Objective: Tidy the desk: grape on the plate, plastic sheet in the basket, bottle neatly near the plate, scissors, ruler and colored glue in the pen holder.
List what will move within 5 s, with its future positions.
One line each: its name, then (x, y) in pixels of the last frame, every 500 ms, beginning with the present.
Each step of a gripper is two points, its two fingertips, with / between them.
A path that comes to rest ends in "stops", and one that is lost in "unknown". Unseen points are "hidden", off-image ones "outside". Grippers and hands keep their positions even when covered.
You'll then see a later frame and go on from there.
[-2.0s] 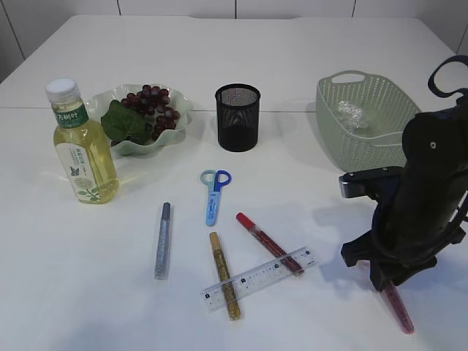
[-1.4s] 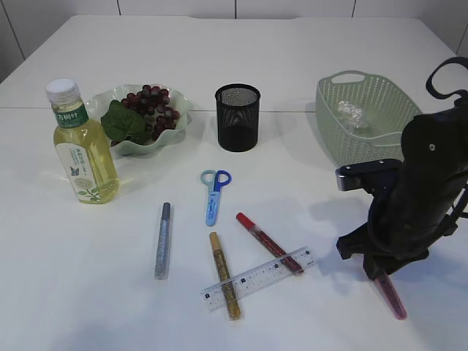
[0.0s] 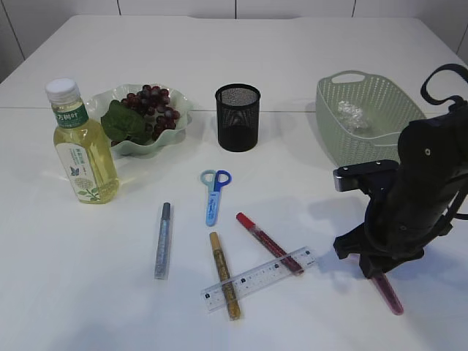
pink scissors: (381, 279) (381, 281) (385, 288) (386, 289) (387, 290) (387, 290) (386, 291) (390, 295) (393, 299) (392, 288) (389, 260)
robot's right gripper: (365, 272)/(380, 268) (365, 275)/(380, 270) (372, 283)/(387, 279) (372, 285)/(388, 280) (373, 288)/(391, 282) (373, 289)/(391, 284) (376, 289)/(389, 285) (381, 293)/(394, 289) (385, 303)/(399, 299) (382, 290)/(396, 286) (382, 267)/(396, 264)

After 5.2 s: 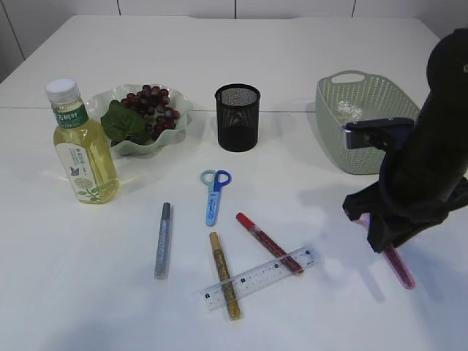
pink scissors: (388, 247) (333, 137) (309, 88) (278, 58) (261, 33) (246, 32) (241, 53) (236, 69) (234, 73) (237, 92) (241, 112)
robot's right gripper: (375, 248)/(389, 244) (324, 144)/(336, 142) (299, 95)/(312, 94) (269, 65)/(280, 64) (250, 40)/(261, 39) (237, 44)/(247, 43) (228, 62)/(238, 61) (228, 68)/(238, 66) (225, 72)/(235, 71) (222, 77)/(234, 75) (216, 57)/(229, 55)

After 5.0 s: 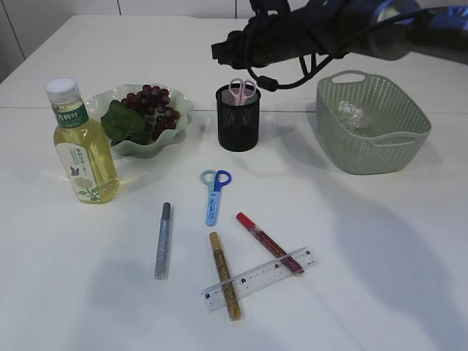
robot's left gripper: outside outside outside outside outside outside (8, 43)/(48, 45) (137, 77)/(173, 81) (179, 148)/(208, 153) (204, 184)/(232, 186) (193, 198)/(220, 198)
robot's right gripper: (217, 61)/(229, 59) (236, 61)/(248, 60) (273, 108)/(286, 107) (295, 115)/(310, 113) (317, 103)/(333, 102) (361, 97)/(381, 96) (387, 145)/(409, 143) stops

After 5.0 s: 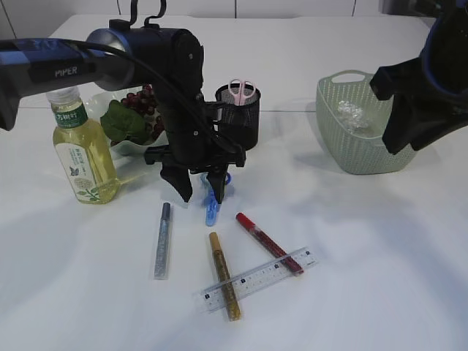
robot's left gripper: (194, 197)/(221, 198) (194, 204)/(221, 204) (191, 202)/(216, 203) (197, 205)/(223, 207) (197, 204)/(221, 207) (199, 214)/(223, 217) (200, 213)/(222, 217) (197, 211)/(217, 215) (198, 211)/(215, 214) (199, 211)/(212, 214) (201, 211)/(210, 213)

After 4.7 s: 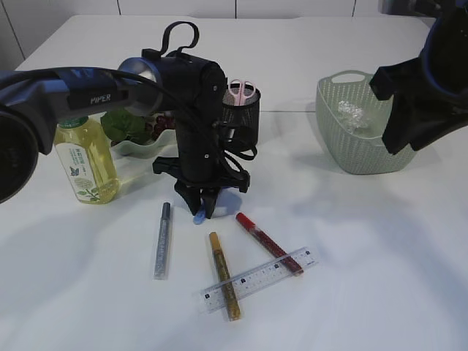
blue scissors: (209, 195) (209, 195) (209, 195) (209, 195) (211, 194) (215, 190) (217, 173) (220, 149) (223, 118) (227, 84) (235, 60)
robot's left gripper: (200, 211)/(210, 213) (201, 211)/(210, 212) (201, 210)/(210, 212) (201, 210)/(210, 212) (202, 209)/(210, 211) (205, 203)/(214, 205) (207, 185)/(217, 187) (208, 165)/(217, 166) (212, 133)/(222, 134) (214, 104)/(225, 103) (223, 83)/(235, 82)
robot's right gripper: (388, 146)/(409, 144) (388, 146)/(409, 144) (388, 146)/(409, 144) (388, 146)/(409, 144) (388, 146)/(409, 144) (388, 146)/(409, 144) (375, 146)/(397, 145) (369, 136)/(389, 135) (348, 107)/(367, 105) (322, 71)/(340, 73) (294, 33)/(311, 43)

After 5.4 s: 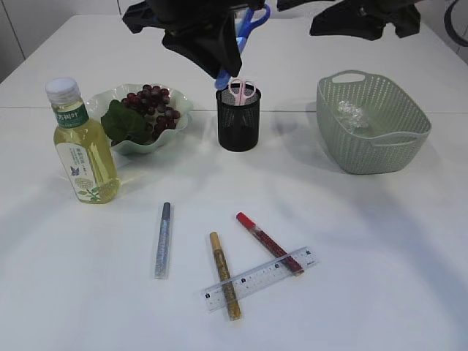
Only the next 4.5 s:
blue scissors: (239, 43) (247, 44) (249, 44) (252, 44) stops
robot's left gripper: (224, 69)/(236, 67) (232, 69)/(244, 67) (238, 70)/(250, 67) (241, 70)/(254, 67) stops
robot's right gripper: (281, 2)/(308, 26) outside/(288, 19) outside/(289, 21) outside/(279, 30) outside/(275, 30) (237, 11)/(264, 43) (233, 10)/(257, 42) (237, 18)/(250, 36) (240, 26)/(245, 32) (240, 26)/(245, 32)

